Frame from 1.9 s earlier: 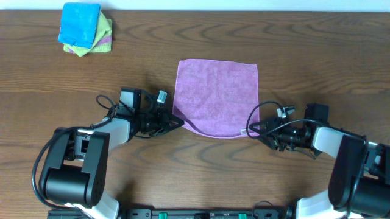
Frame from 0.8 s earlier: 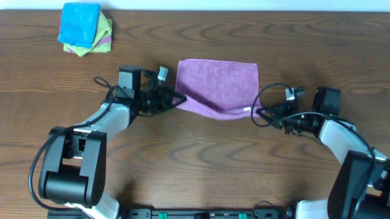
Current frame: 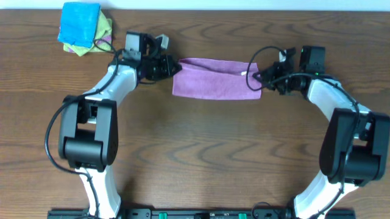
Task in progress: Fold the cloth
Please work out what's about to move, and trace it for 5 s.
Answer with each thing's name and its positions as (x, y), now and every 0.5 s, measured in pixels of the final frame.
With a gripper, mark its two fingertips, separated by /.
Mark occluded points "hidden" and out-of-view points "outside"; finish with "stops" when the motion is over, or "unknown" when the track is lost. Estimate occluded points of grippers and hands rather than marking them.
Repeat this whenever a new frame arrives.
robot's left gripper: (181, 66)/(181, 66) (180, 66)/(180, 66) (175, 79)/(175, 79) (173, 76)/(173, 76) (175, 78)/(179, 78) (178, 79)/(183, 78) (170, 77)/(176, 76) (177, 77)/(184, 75) stops
robot's right gripper: (254, 73)/(254, 73) (254, 71)/(254, 71) (253, 88)/(253, 88) (253, 81)/(253, 81) stops

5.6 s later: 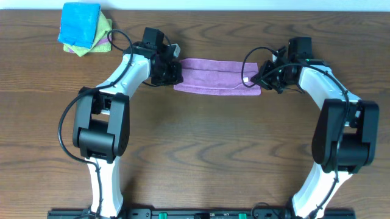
robot's left gripper: (182, 80)/(182, 80) (184, 67)/(185, 67) (184, 55)/(185, 55) (183, 66)/(184, 66) (183, 66)/(184, 66) (181, 72)/(182, 72) (169, 69)/(191, 67) (168, 63)/(190, 62) (188, 58)/(196, 59) (188, 56)/(189, 57) (186, 72)/(186, 72)
robot's right gripper: (252, 80)/(252, 80) (250, 71)/(250, 71) (251, 63)/(251, 63) (254, 73)/(254, 73) (255, 77)/(255, 77) (253, 78)/(253, 78) (245, 70)/(255, 78) (247, 63)/(261, 73) (261, 74)/(262, 75) (270, 87)/(270, 87) (270, 85)/(274, 86)

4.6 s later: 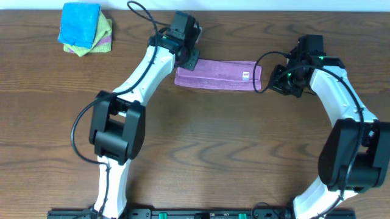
purple cloth: (218, 74) (217, 76) (217, 77) (217, 78) (216, 78) (216, 78) (215, 77) (210, 77) (205, 76) (202, 76) (197, 76)
robot's left gripper: (187, 60)/(188, 60) (186, 72)/(186, 72) (184, 80)/(185, 80) (184, 80)/(185, 80) (184, 80)/(185, 80) (185, 80)/(185, 80) (185, 80)/(185, 80) (185, 80)/(185, 80) (184, 78)/(184, 78) (166, 41)/(167, 41) (156, 47)/(156, 47)
robot's right gripper: (271, 86)/(271, 86) (268, 83)/(277, 87) (269, 78)/(280, 84) (252, 75)/(268, 85) (246, 71)/(258, 82) (241, 77)/(245, 79) (243, 79)/(243, 79) (225, 73)/(225, 73) (223, 73)/(223, 73) (215, 70)/(215, 70) (199, 75)/(199, 75)

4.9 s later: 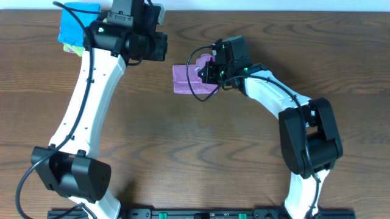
robot's left gripper: (161, 49)/(162, 49) (120, 48)/(120, 48) (124, 72)/(125, 72) stops
robot's right gripper: (199, 74)/(199, 74) (198, 75)/(198, 75) (194, 75)/(194, 75) (190, 76)/(190, 76) (183, 81)/(193, 82) (173, 81)/(188, 82) (168, 79)/(182, 81) (159, 75)/(176, 74) (157, 77)/(173, 79) (167, 62)/(177, 66) (176, 50)/(182, 53)

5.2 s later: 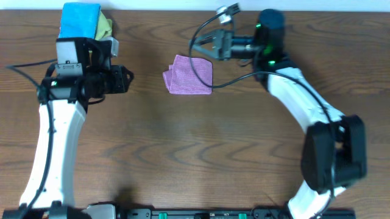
purple cloth: (190, 75) (190, 75) (190, 75) (190, 75) (190, 75) (190, 75) (193, 75) (212, 74) (197, 60) (176, 46) (146, 33)
robot's left gripper: (128, 76)/(134, 76) (140, 83)/(147, 83) (138, 85)/(146, 84) (141, 93)/(149, 92) (149, 89)/(162, 84) (158, 85)/(170, 79) (176, 78)/(188, 72) (196, 77)/(197, 77) (195, 71)/(195, 71) (162, 31)/(162, 31) (115, 1)/(116, 1)
robot's right gripper: (193, 43)/(196, 46) (245, 41)/(256, 56) (268, 59)/(297, 63) (297, 142)/(339, 138) (289, 172)/(328, 169) (281, 170)/(317, 164) (279, 164)/(314, 157) (284, 167)/(321, 157) (287, 165)/(325, 157) (291, 161)/(331, 155) (294, 158)/(334, 154)

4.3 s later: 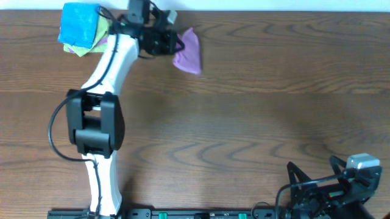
purple cloth: (188, 52) (158, 38) (128, 25) (99, 12) (91, 14) (84, 16) (80, 17) (78, 18) (76, 18) stops
robot's left gripper: (182, 46)/(183, 46) (136, 7)/(137, 7) outside (88, 4)/(89, 4) (66, 1)/(67, 1) (73, 15)/(74, 15) (59, 22)/(75, 18) (47, 25)/(67, 19) (34, 30)/(54, 22) (42, 18)/(42, 18) outside
robot's right gripper: (290, 163)/(329, 157) (293, 159)/(333, 154) (294, 158)/(334, 154) (294, 159)/(333, 156) (294, 158)/(332, 158) (296, 155)/(332, 157) (296, 154)/(331, 157) (295, 155)/(330, 157) (295, 155)/(329, 157) (293, 156)/(328, 157) (292, 158)/(326, 160)

